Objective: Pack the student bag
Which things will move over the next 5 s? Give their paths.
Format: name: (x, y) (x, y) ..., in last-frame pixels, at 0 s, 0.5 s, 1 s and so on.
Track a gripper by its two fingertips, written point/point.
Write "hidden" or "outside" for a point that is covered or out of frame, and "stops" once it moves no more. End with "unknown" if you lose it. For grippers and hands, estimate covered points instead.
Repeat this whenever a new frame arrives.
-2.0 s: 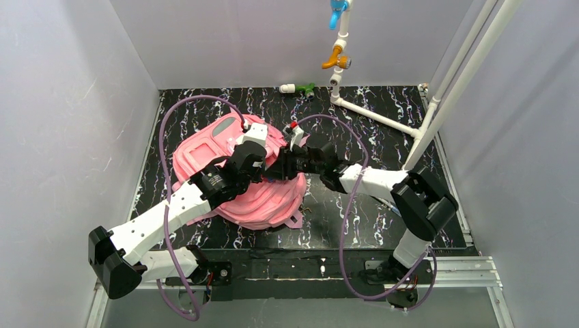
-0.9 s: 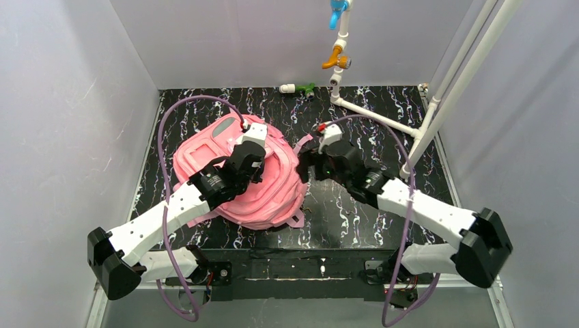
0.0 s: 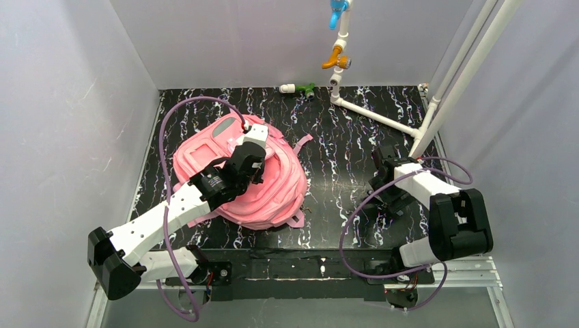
pink backpack: (240, 171) (240, 171) (240, 171) (240, 171) (240, 171) (240, 171) (241, 171) (247, 168) (251, 166) stops
blue and white pen: (386, 205) (381, 197) (324, 186) (289, 172) (268, 172) hidden hidden hidden hidden hidden hidden
robot's left gripper: (258, 164)/(258, 164) (258, 164)/(258, 164) (258, 164)/(258, 164) (258, 164)/(258, 164) (257, 165)/(258, 165) (256, 164)/(256, 164) (265, 167)/(265, 167) (282, 151)/(282, 151) (253, 158)/(275, 159) (207, 170)/(232, 162) (194, 177)/(219, 167)
robot's right gripper: (379, 192)/(393, 211) (380, 194)/(381, 196) (323, 187)/(323, 187) (281, 176)/(281, 176) (266, 170)/(266, 170) (261, 164)/(268, 165) (279, 173)/(299, 167) (294, 183)/(315, 173) (266, 203)/(285, 195) (246, 196)/(264, 191) (242, 206)/(264, 198)

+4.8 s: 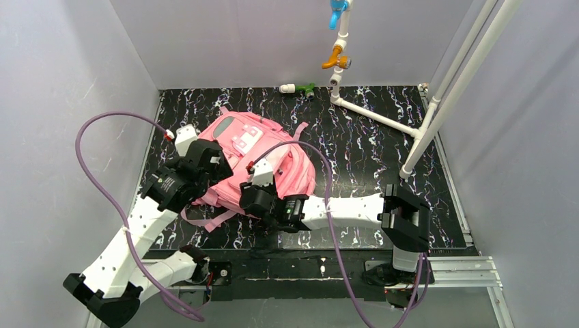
robot's left gripper: (200, 176)/(224, 167) (190, 176)/(215, 166) (184, 176)/(210, 166) (188, 180)/(214, 170) (218, 188)/(239, 179) (241, 189)/(242, 187) (232, 184)/(233, 184) (224, 179)/(233, 175) (274, 182)/(284, 196) (280, 174)/(287, 189) (282, 177)/(282, 177)
robot's right gripper: (245, 198)/(262, 193) (241, 206)/(261, 200) (235, 199)/(250, 196) (244, 195)/(245, 195) (254, 196)/(254, 196) (257, 200)/(257, 200) (280, 186)/(280, 186) (293, 181)/(294, 181) (288, 186)/(288, 186) (289, 185)/(289, 185) (292, 180)/(292, 179)

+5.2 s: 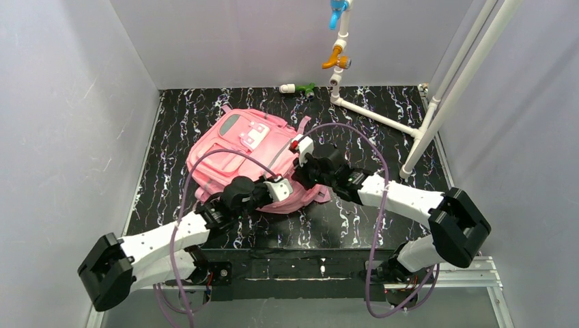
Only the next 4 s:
pink backpack: (254, 161) (250, 169) (241, 171) (247, 167) (254, 167) (251, 167) (244, 167) stops
robot's left gripper: (276, 180)/(276, 180) (258, 190)/(258, 190) (249, 192)/(249, 192) (259, 178)/(273, 201) (286, 168)/(293, 181) (277, 175)/(277, 175) (268, 165)/(286, 187) (253, 133)/(281, 151) (214, 114)/(248, 128)
robot's right gripper: (294, 175)/(295, 175) (303, 162)/(303, 162) (285, 155)/(285, 154) (298, 147)/(298, 147) (307, 148)/(307, 148) (292, 146)/(292, 146) (307, 135)/(327, 121) (335, 117)/(364, 111) (379, 111)/(413, 110)

